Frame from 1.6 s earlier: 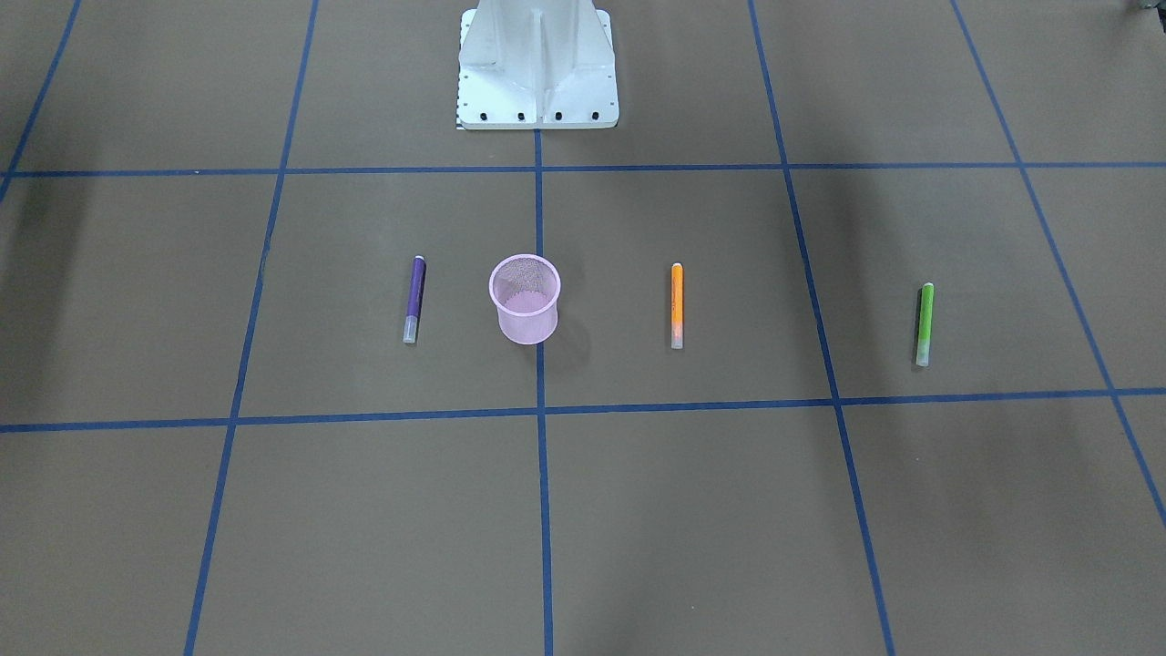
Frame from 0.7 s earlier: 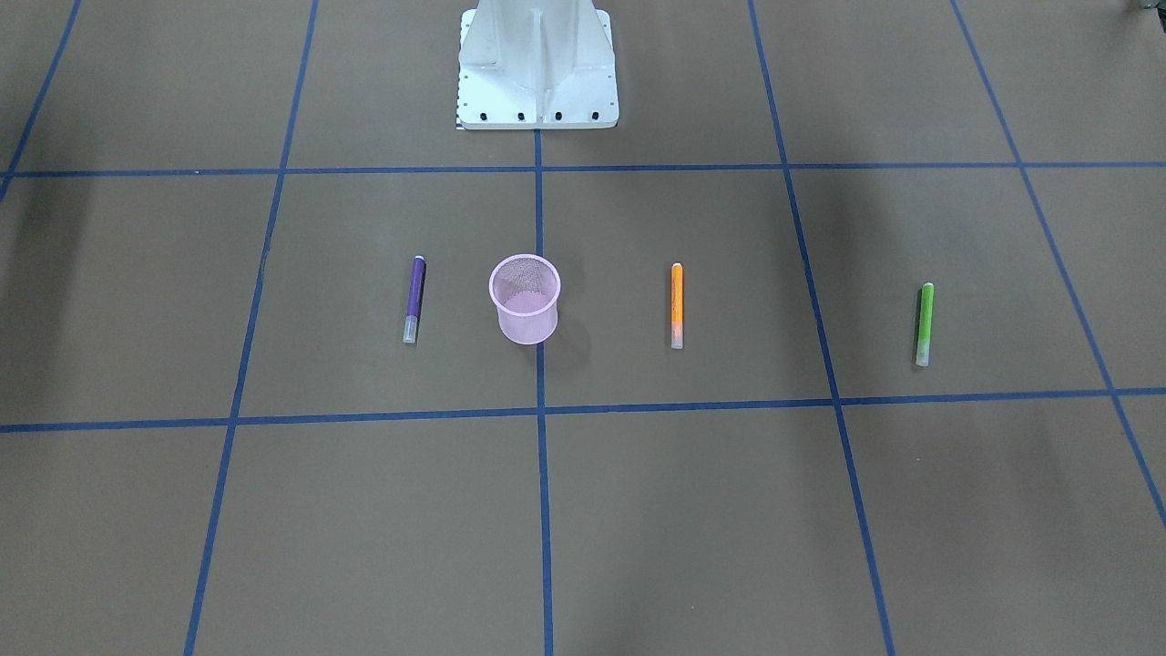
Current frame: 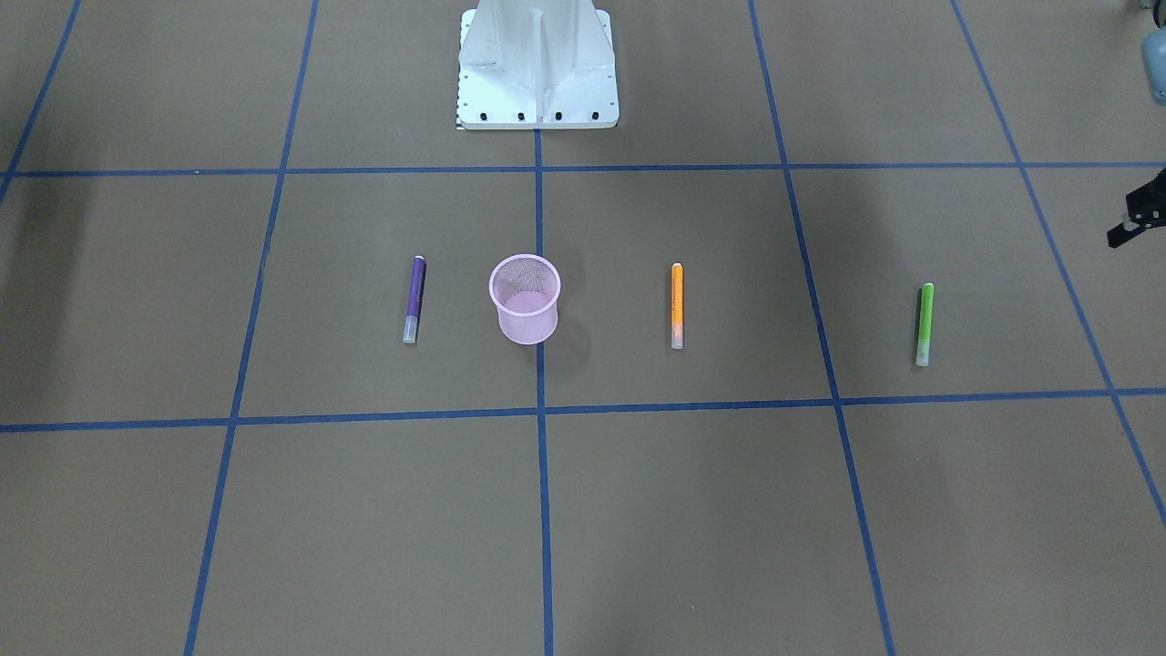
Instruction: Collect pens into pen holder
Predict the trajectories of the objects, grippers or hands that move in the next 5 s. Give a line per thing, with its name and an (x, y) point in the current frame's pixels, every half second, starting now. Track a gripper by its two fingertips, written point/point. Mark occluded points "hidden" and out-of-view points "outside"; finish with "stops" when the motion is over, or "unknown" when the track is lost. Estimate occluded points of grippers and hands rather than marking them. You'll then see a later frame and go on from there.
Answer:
robot's left gripper: outside/(1109, 245) (1082, 279)/(1019, 249) (1049, 290)/(987, 266) (1022, 314)/(958, 291) (987, 333)/(929, 310) (963, 332)/(906, 311) (960, 343)/(902, 323) (949, 343)/(894, 324) (943, 343)/(897, 327) (937, 342)/(902, 330) (927, 339)/(910, 334)

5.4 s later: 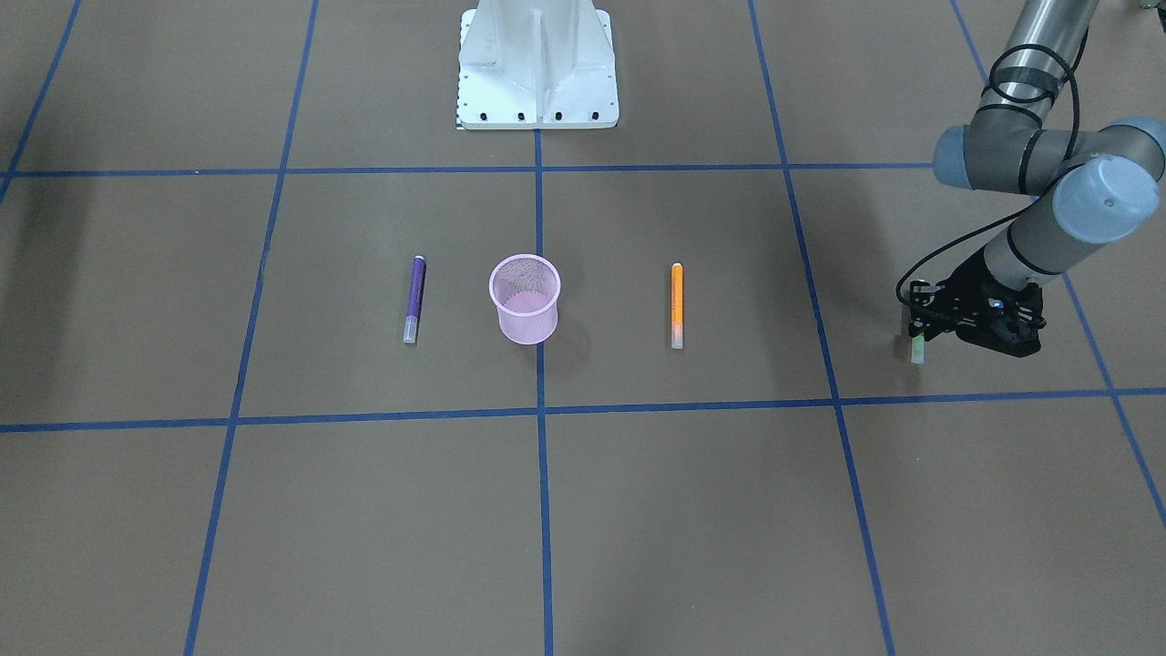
green pen: (918, 323) (873, 327) (828, 331) (783, 335) (769, 337) (755, 338) stops
robot's left gripper: (921, 336)/(910, 333) (889, 326)/(879, 322) (827, 340)/(816, 335) (792, 352)/(779, 347) (761, 355)/(748, 350) stops

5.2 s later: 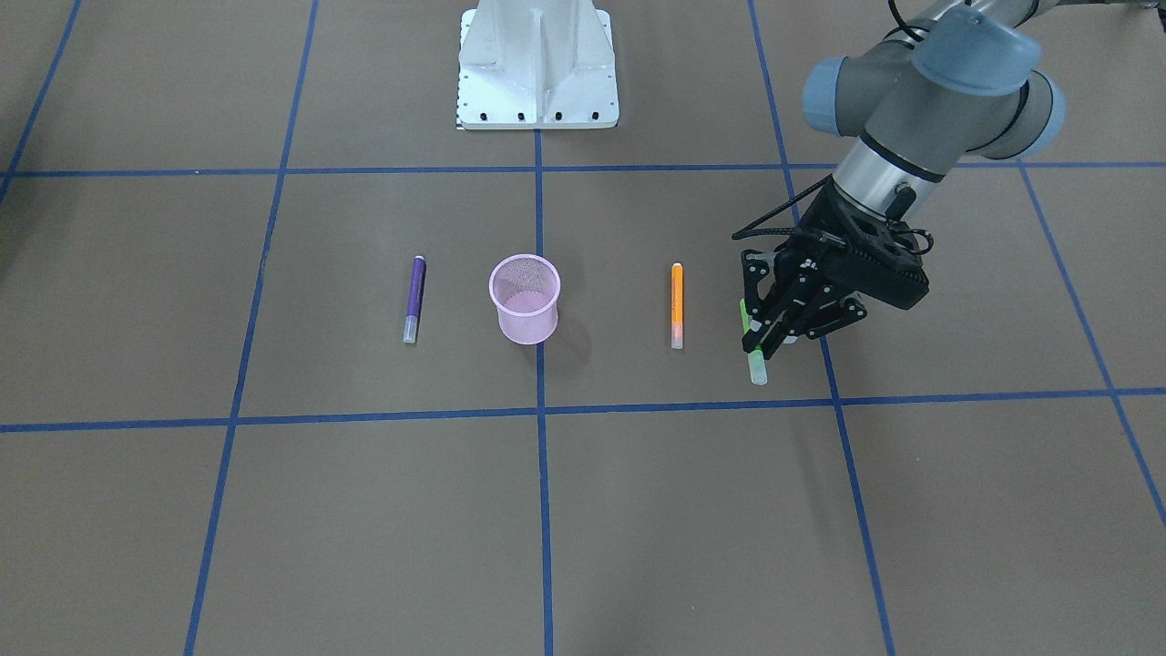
green pen: (751, 341) (734, 341) (716, 341) (670, 328) (601, 304) (532, 281) (524, 289) (527, 297) stops
robot's left gripper: (759, 355)/(747, 350) (760, 354)/(747, 349) (748, 354)/(735, 349) (662, 326)/(649, 321) (547, 268)/(534, 262) (517, 282)/(505, 276) (528, 303)/(516, 298) (522, 300)/(509, 294) (535, 284)/(474, 253) (550, 283)/(483, 249) (606, 297)/(537, 270)

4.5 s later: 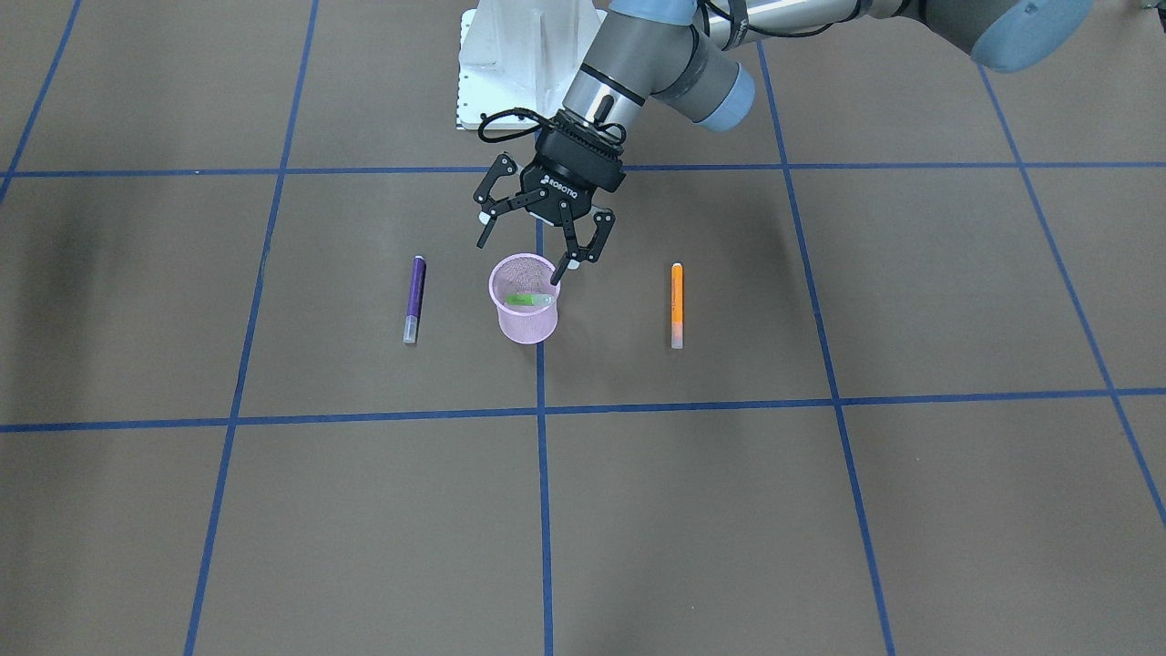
yellow pen: hidden hidden hidden (169, 361) (256, 341) (343, 322) (375, 313) (396, 307) (418, 300) (429, 296) (441, 293)
robot's left gripper: (548, 283)/(482, 248) (604, 296)/(535, 269) (668, 304)/(602, 284) (705, 306)/(641, 293) (721, 320)/(658, 312) (721, 328)/(662, 321) (704, 334)/(649, 327) (699, 334)/(652, 329) (696, 334)/(655, 330) stops
robot's right gripper: outside outside (41, 385)/(23, 393) (184, 359)/(167, 367) (292, 337)/(276, 346) (355, 319)/(341, 328) (393, 306)/(379, 316) (416, 298)/(403, 308) (428, 296)/(415, 306) (438, 292)/(425, 302) (454, 286)/(442, 296)

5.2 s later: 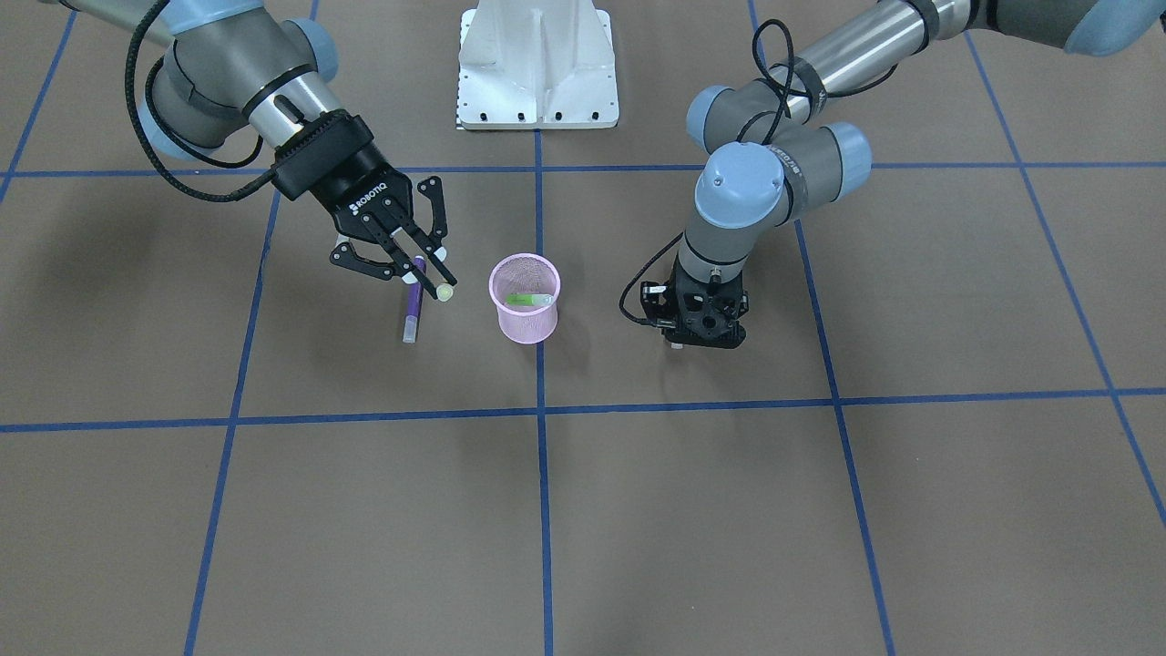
orange pen: (678, 306) (678, 306) (678, 306) (678, 306) (679, 307) (681, 308) (690, 308) (699, 308) stops
yellow pen: (444, 292) (446, 290) (450, 289) (454, 288) (483, 285) (509, 283) (516, 285) (522, 287) (527, 290) stops
robot's left gripper: (695, 333)/(664, 329) (690, 330)/(665, 327) (685, 326)/(665, 323) (680, 324)/(669, 322) (675, 322)/(664, 320) (684, 328)/(672, 327) (691, 334)/(679, 332) (704, 330)/(691, 328) (711, 328)/(698, 326) (730, 329)/(716, 326) (723, 317)/(708, 313)
robot's right gripper: (455, 286)/(443, 296) (457, 285)/(445, 294) (460, 284)/(448, 293) (465, 283)/(453, 293) (482, 279)/(470, 289) (517, 278)/(505, 287) (526, 284)/(515, 293) (530, 283)/(519, 291) (542, 279)/(521, 295) (558, 252)/(497, 295) (492, 278)/(423, 312)

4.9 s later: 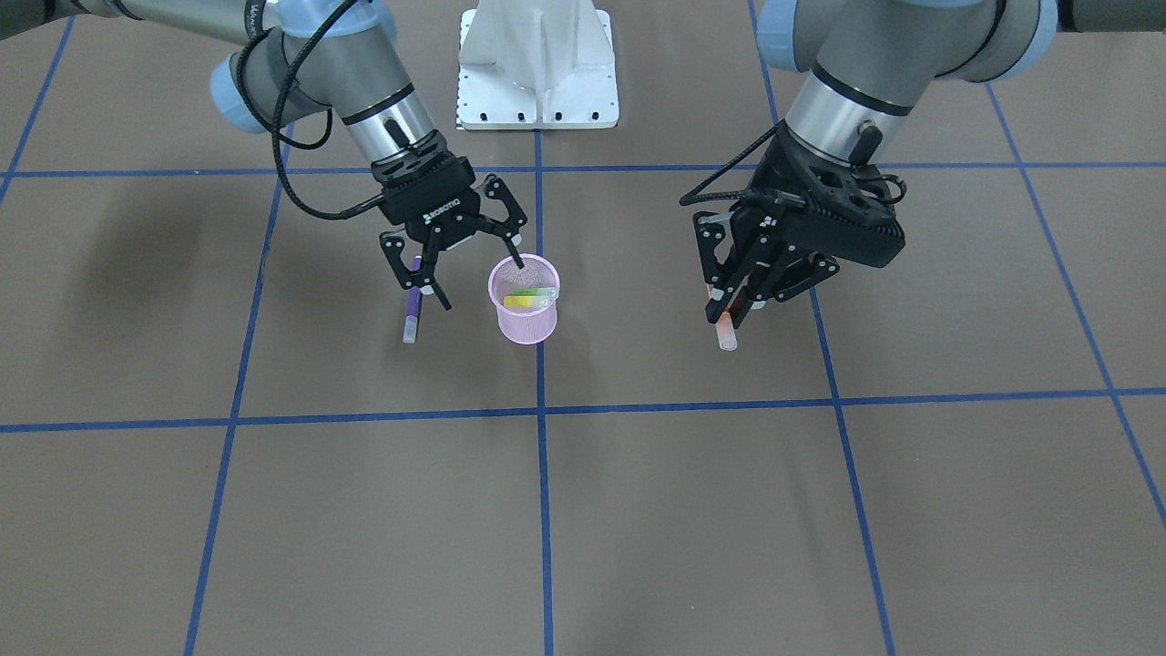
orange pen: (718, 312) (673, 297) (629, 283) (581, 273) (552, 274) (543, 288) (534, 301) stops
robot's left gripper: (727, 322)/(711, 318) (711, 312)/(694, 307) (647, 302)/(631, 296) (578, 281)/(563, 275) (557, 282)/(543, 276) (561, 300)/(547, 295) (545, 315)/(531, 311) (542, 322)/(528, 318) (535, 312)/(522, 308) (525, 301)/(512, 297) (528, 291)/(493, 279)
robot's right gripper: (515, 270)/(449, 307) (411, 292)/(337, 308) (387, 319)/(315, 320) (405, 322)/(337, 319) (422, 324)/(356, 322) (424, 324)/(359, 324) (424, 329)/(359, 330) (429, 329)/(364, 331) (434, 324)/(370, 327) stops

